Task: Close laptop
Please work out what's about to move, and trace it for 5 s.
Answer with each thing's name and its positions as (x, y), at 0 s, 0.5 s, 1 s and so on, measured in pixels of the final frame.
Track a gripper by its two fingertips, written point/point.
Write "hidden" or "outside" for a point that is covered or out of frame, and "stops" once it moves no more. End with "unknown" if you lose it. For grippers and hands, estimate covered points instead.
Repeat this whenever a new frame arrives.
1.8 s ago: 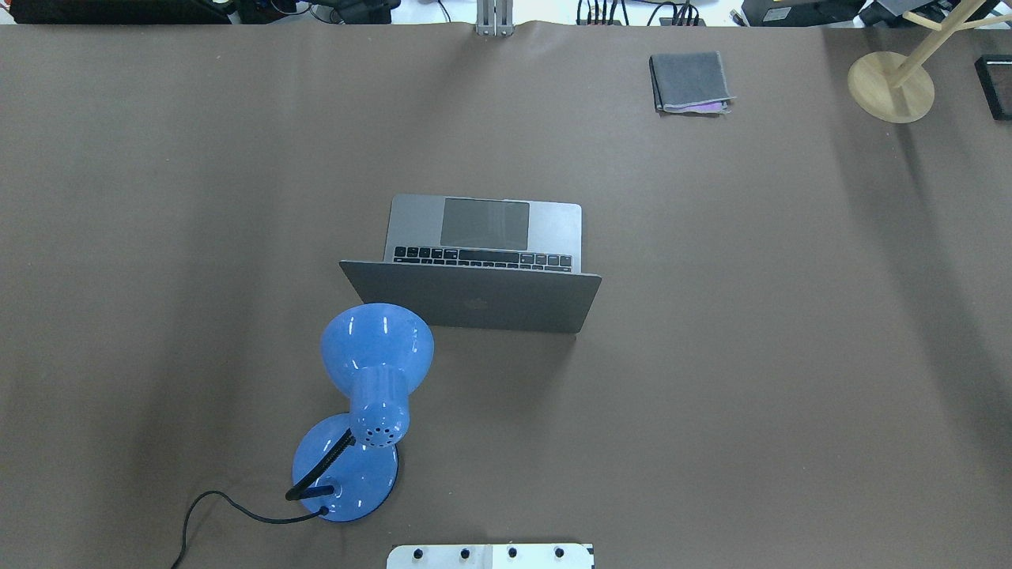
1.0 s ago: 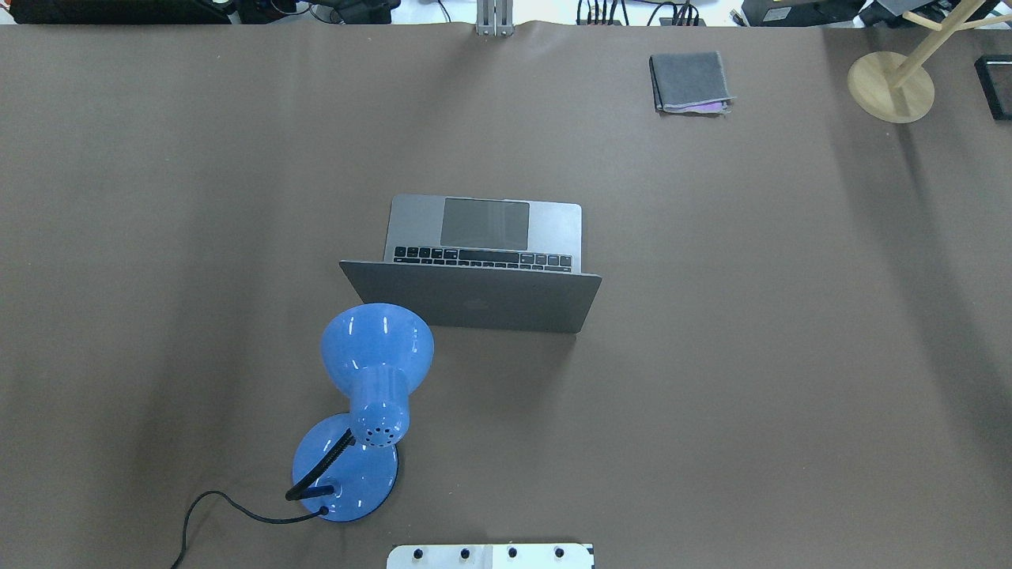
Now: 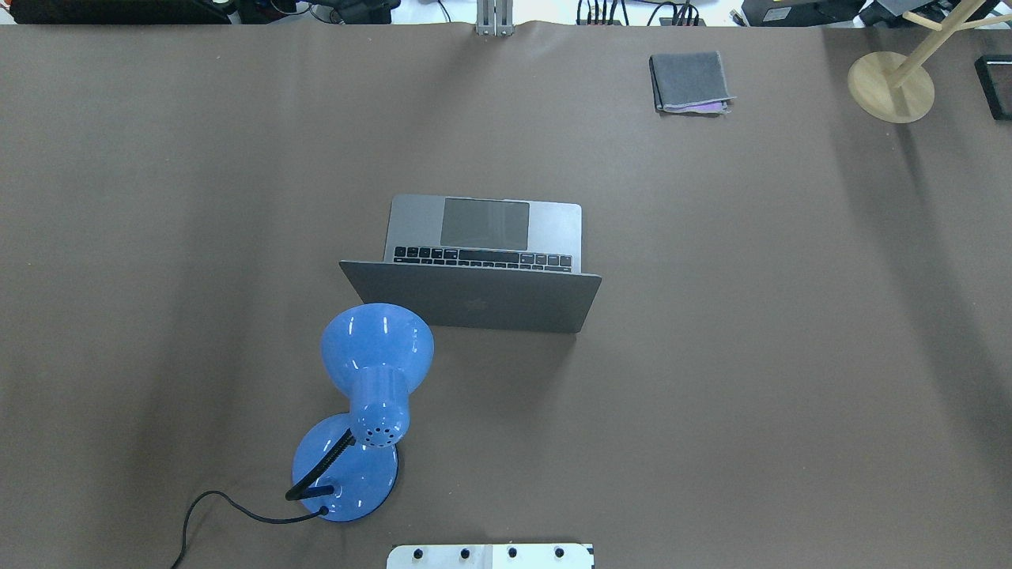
robot's left gripper: outside outside outside outside outside outside outside (40, 153)/(94, 152) (201, 192)/(221, 189) (249, 228)/(249, 228) (295, 289)/(295, 289)
robot's right gripper: outside outside outside outside outside outside outside (923, 149)/(981, 147) (807, 180)/(842, 182) (781, 248)/(786, 248) (730, 323)/(730, 323)

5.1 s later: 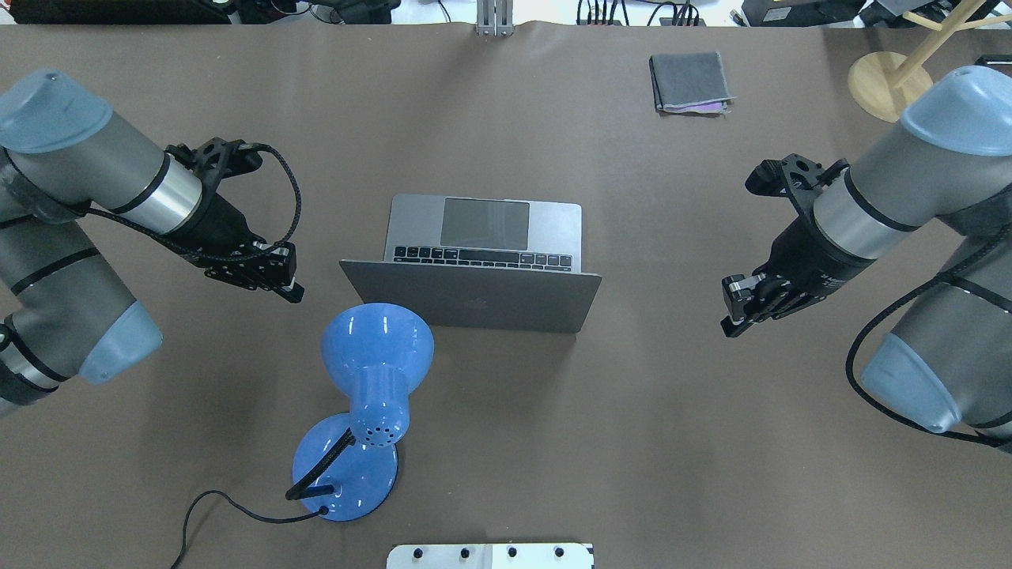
robot's left gripper: (299, 295)/(299, 295) (322, 337)/(322, 337) (350, 355)/(350, 355) (382, 360)/(382, 360) (402, 348)/(402, 348) (396, 311)/(396, 311) (395, 295)/(395, 295) (400, 278)/(400, 278) (404, 257)/(404, 257) (400, 235)/(400, 235) (398, 231)/(398, 231)
robot's right gripper: (726, 328)/(726, 328) (703, 356)/(703, 356) (674, 368)/(674, 368) (650, 368)/(650, 368) (623, 366)/(623, 366) (586, 330)/(586, 330) (565, 273)/(565, 273) (553, 240)/(553, 240) (559, 225)/(559, 225) (551, 211)/(551, 211) (545, 200)/(545, 200)

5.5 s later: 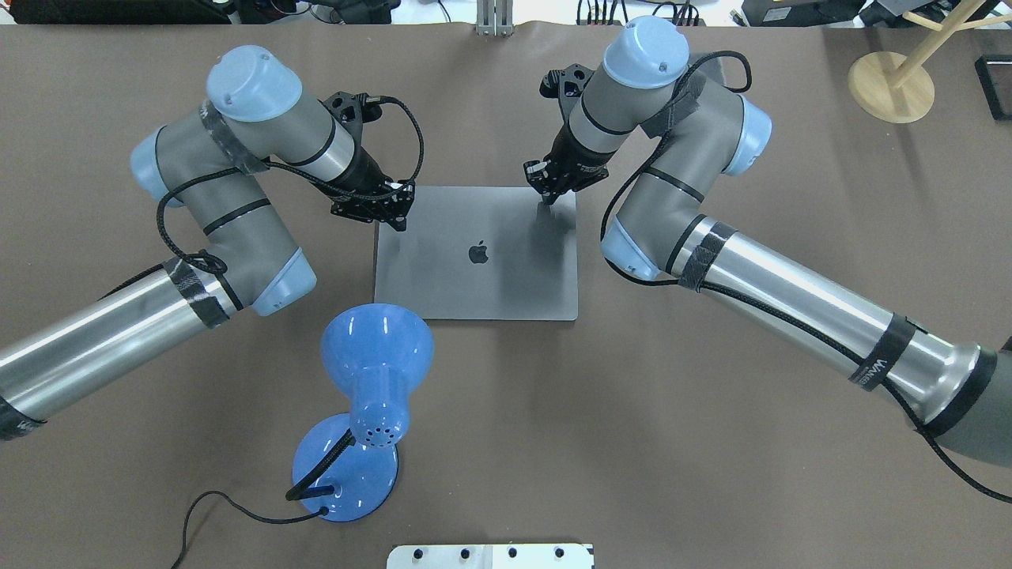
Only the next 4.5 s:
robot's left gripper: (402, 226)/(402, 226) (401, 213)/(401, 213) (398, 209)/(398, 209) (403, 192)/(404, 192) (307, 136)/(345, 126) (55, 70)/(111, 70) outside outside outside outside
robot's right gripper: (546, 199)/(546, 199) (542, 197)/(542, 197) (540, 195)/(540, 195) (552, 160)/(552, 160) (628, 111)/(639, 113) (783, 78)/(828, 73) (969, 96)/outside outside outside outside

